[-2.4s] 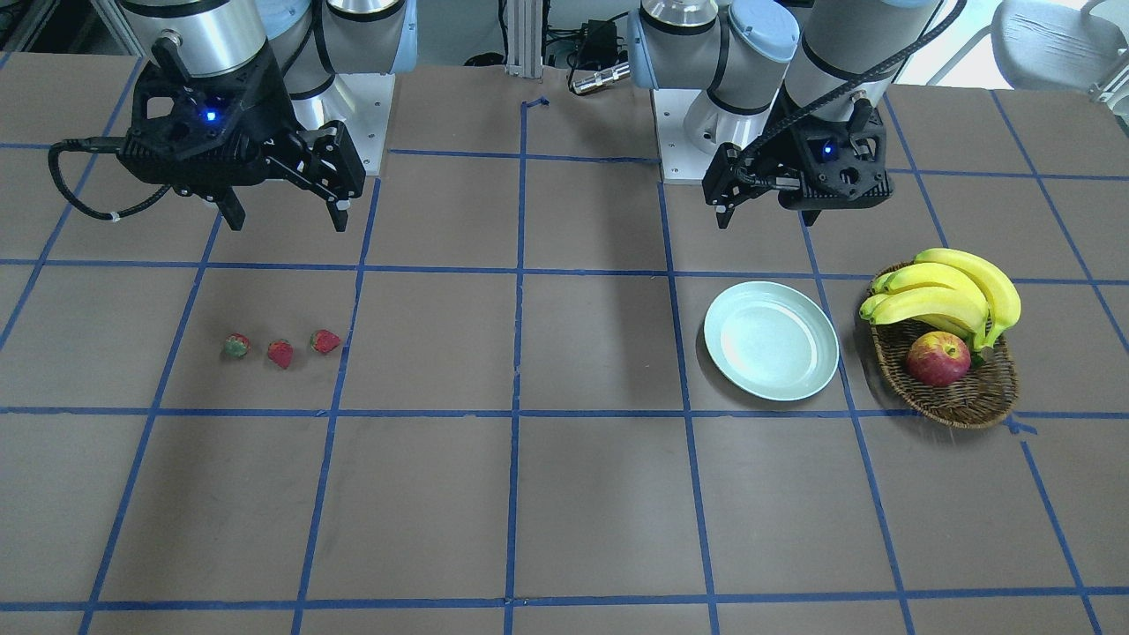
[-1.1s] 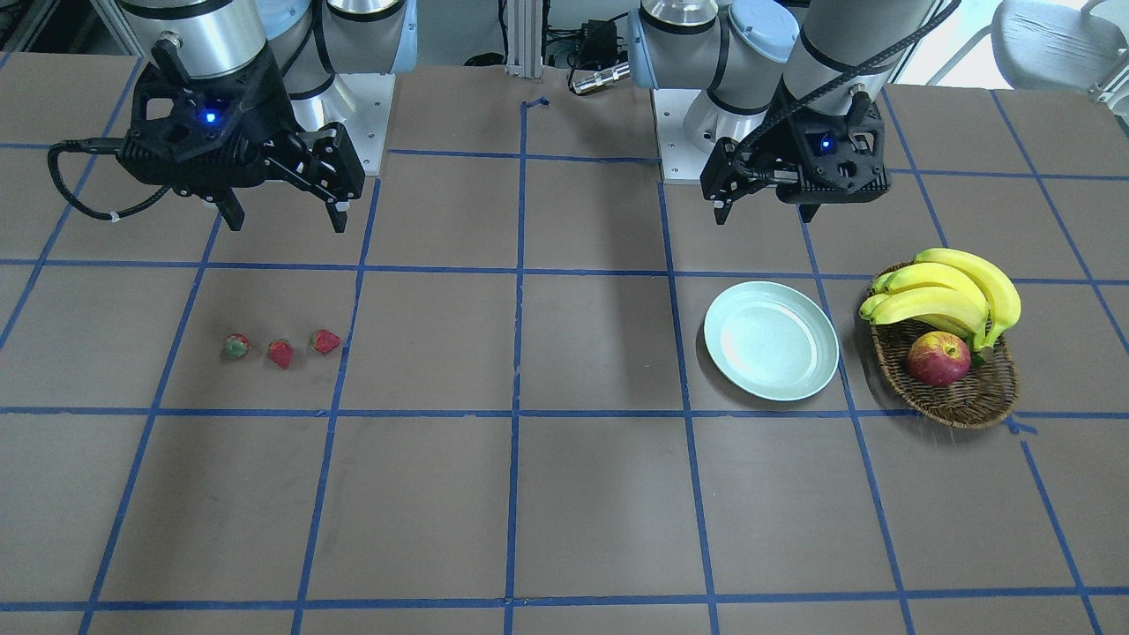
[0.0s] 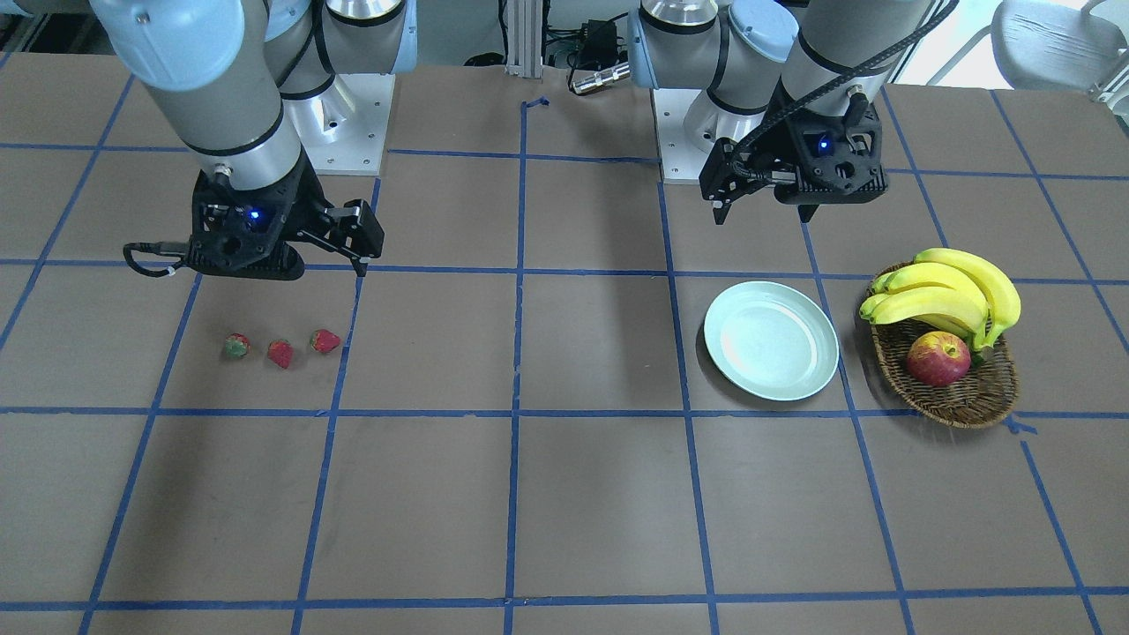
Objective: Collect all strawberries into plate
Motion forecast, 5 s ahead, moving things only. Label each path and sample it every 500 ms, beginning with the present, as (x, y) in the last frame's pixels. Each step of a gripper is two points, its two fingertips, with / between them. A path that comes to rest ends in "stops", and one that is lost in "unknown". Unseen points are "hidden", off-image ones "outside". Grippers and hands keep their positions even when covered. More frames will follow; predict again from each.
red strawberry: (325, 340) hidden hidden hidden (325, 347) (375, 349) (457, 349) (520, 345) (583, 341) stops
robot's right gripper: (360, 269)/(279, 264) (351, 314)/(287, 299) (347, 347)/(292, 326) (350, 355)/(299, 335) (339, 347)/(317, 339) (369, 352)/(349, 345) (495, 348)/(473, 348) (578, 340)/(557, 341) (602, 338)/(568, 338) (574, 346)/(515, 345) (456, 366)/(393, 363)

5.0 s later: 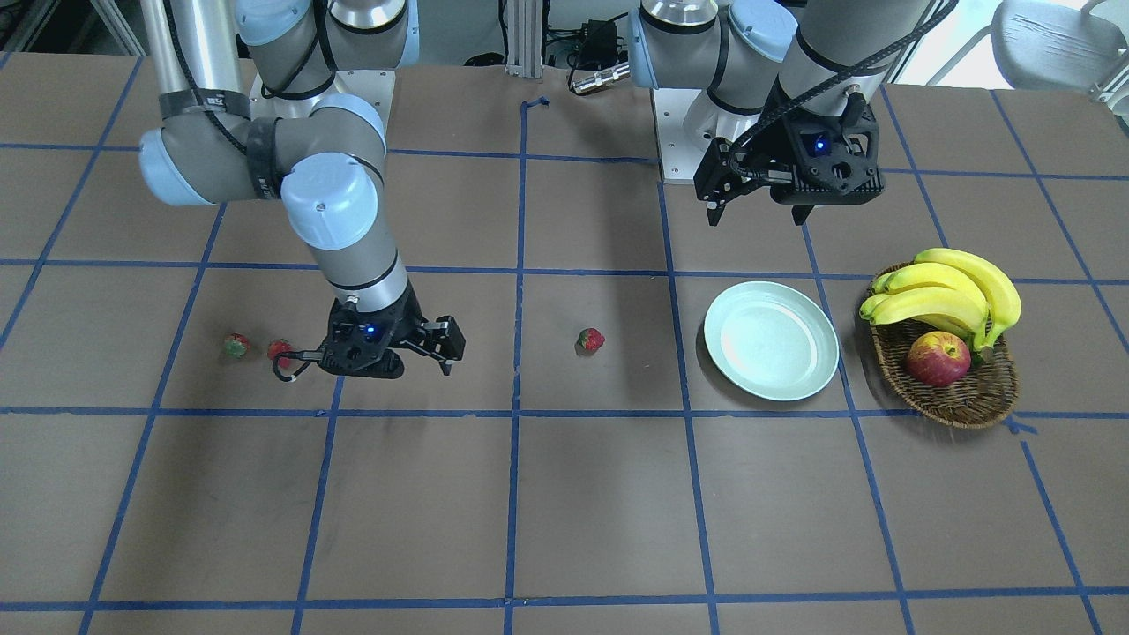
red strawberry: (280, 353) (280, 353) (280, 353) (280, 353) (288, 356) (318, 357) (418, 353) (498, 348) (532, 349) (544, 349) (542, 349)
robot's right gripper: (447, 368)/(384, 364) (358, 383)/(293, 379) (319, 372)/(254, 370) (319, 360)/(264, 358) (308, 359)/(278, 357) (324, 361)/(302, 359) (431, 358)/(410, 355) (525, 346)/(505, 344) (560, 347)/(540, 344) (561, 350)/(514, 344) (482, 359)/(420, 354)

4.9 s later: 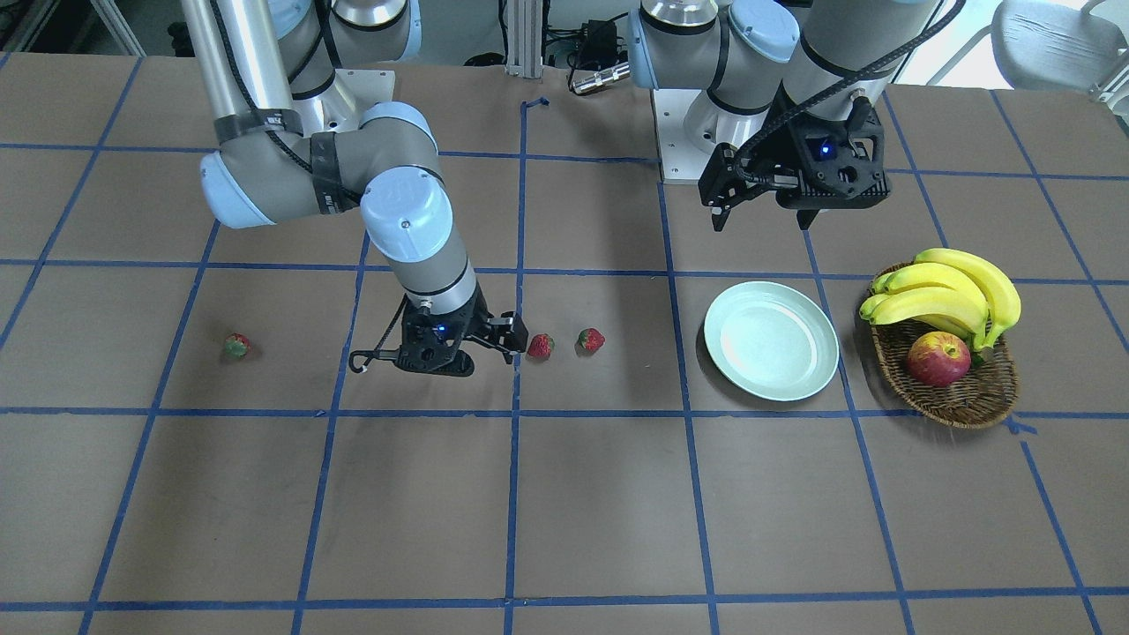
robot's right gripper: (506, 357)/(446, 352) (375, 366)/(307, 364) (282, 358)/(216, 355) (269, 351)/(211, 346) (273, 351)/(222, 347) (259, 353)/(237, 351) (256, 358)/(234, 356) (350, 364)/(328, 361) (481, 373)/(460, 370) (594, 359)/(573, 359) (629, 351)/(608, 352)

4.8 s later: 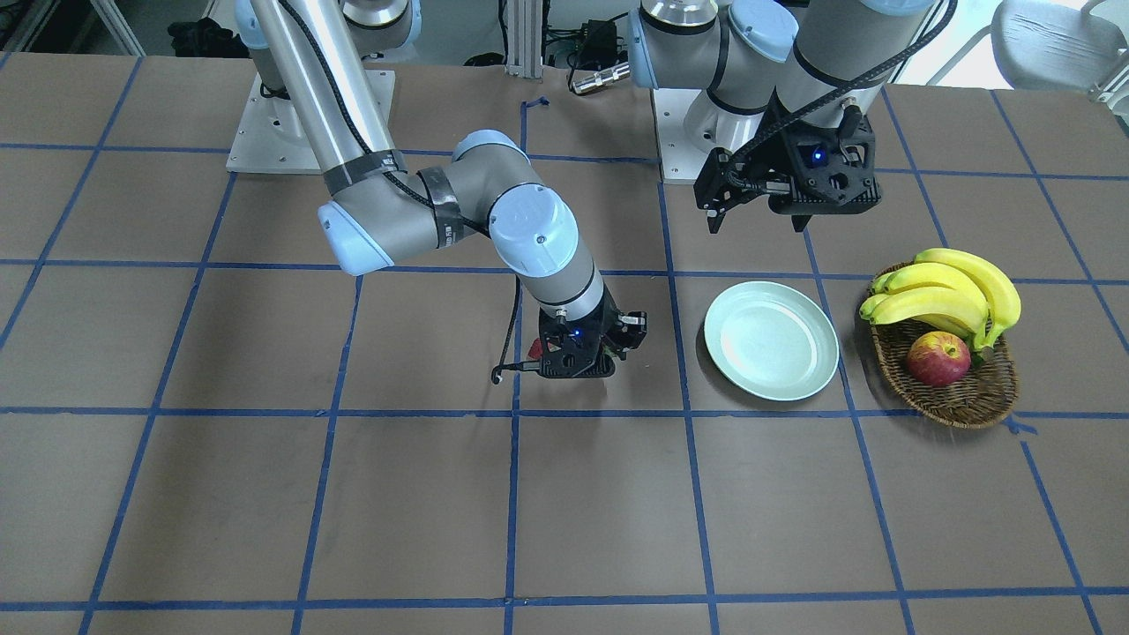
robot's left gripper: (787, 228)/(711, 230) (786, 228)/(710, 230) (785, 229)/(709, 230) (784, 231)/(708, 231) (781, 234)/(706, 235) (764, 239)/(693, 239) (729, 243)/(662, 241) (677, 272)/(617, 268) (652, 282)/(596, 277) (638, 296)/(585, 295) (623, 296)/(580, 298)
robot's right gripper: (621, 352)/(600, 353) (631, 351)/(608, 352) (643, 345)/(586, 348) (587, 328)/(522, 329) (409, 319)/(331, 317) (328, 264)/(233, 259) (317, 280)/(219, 280) (318, 229)/(221, 228) (314, 223)/(218, 229) (312, 212)/(217, 218) (321, 224)/(227, 225)

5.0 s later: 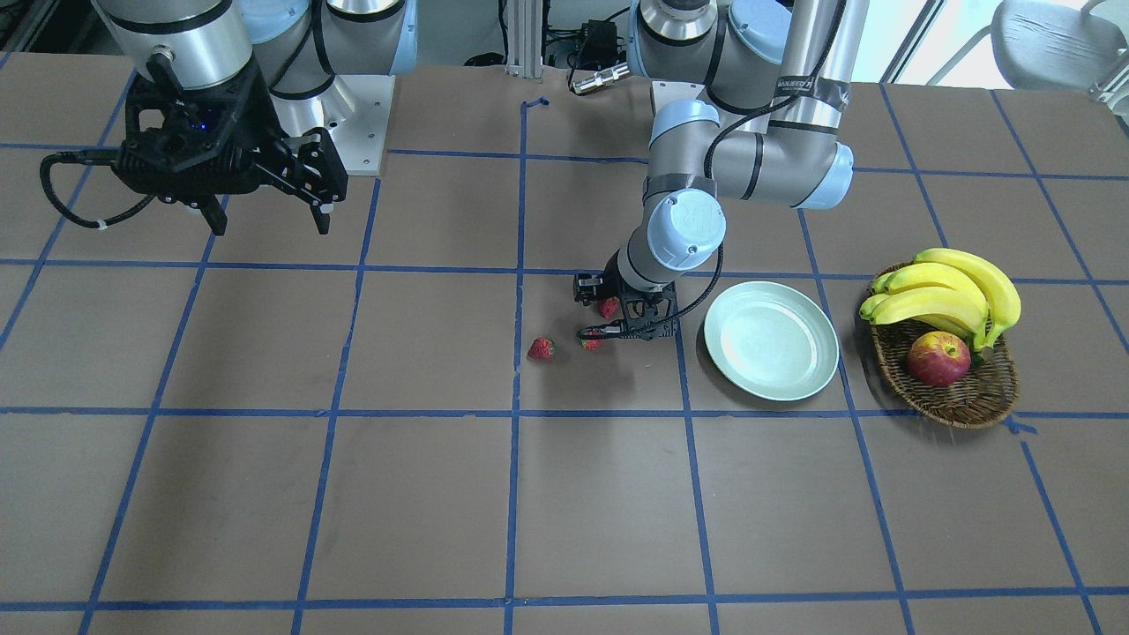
strawberry with green top: (607, 307) (622, 313) (665, 325) (770, 347) (788, 334) (796, 321) stops
robot's left gripper: (622, 297)/(581, 299) (611, 304)/(592, 305) (664, 313)/(643, 313) (769, 341)/(748, 341) (806, 351)/(785, 352) (819, 342)/(759, 346) (731, 335)/(672, 345) (645, 324)/(593, 344) (623, 319)/(577, 342) (611, 325)/(575, 344) (604, 336)/(586, 346)
robot's right gripper: (322, 228)/(228, 228) (323, 253)/(232, 246) stops

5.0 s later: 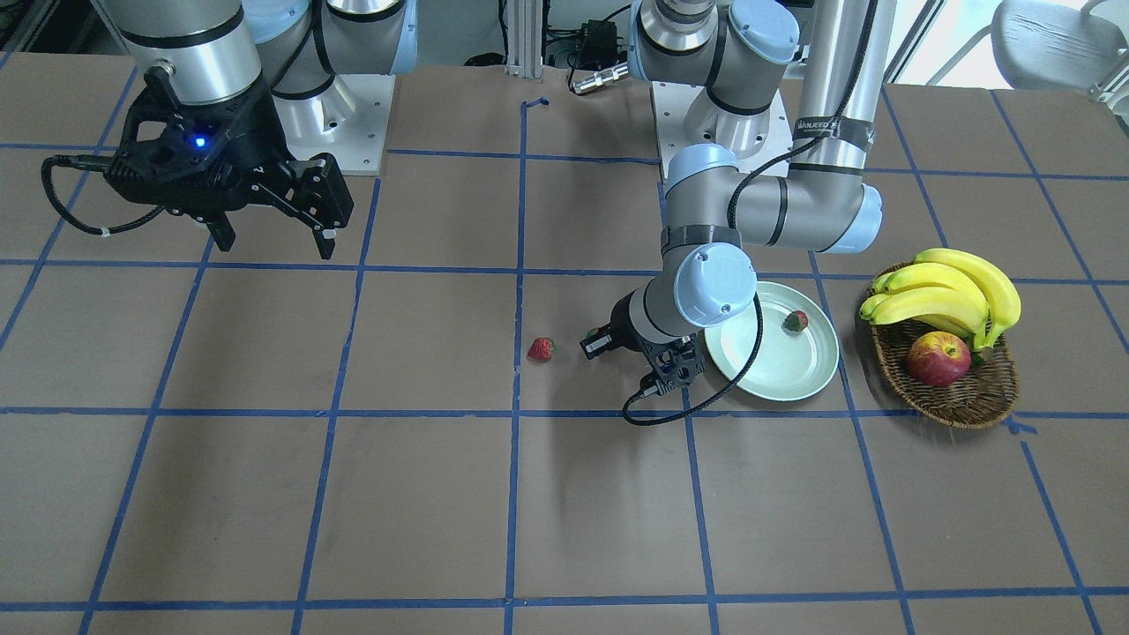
robot's left gripper: (606, 336)/(587, 346) (640, 347)/(619, 356) (709, 342)/(686, 346) (785, 335)/(761, 336) (808, 332)/(757, 332) (727, 331)/(668, 344) (622, 327)/(573, 358) (578, 328)/(536, 366) (566, 333)/(528, 370) (555, 336)/(525, 364) (563, 350)/(545, 362)

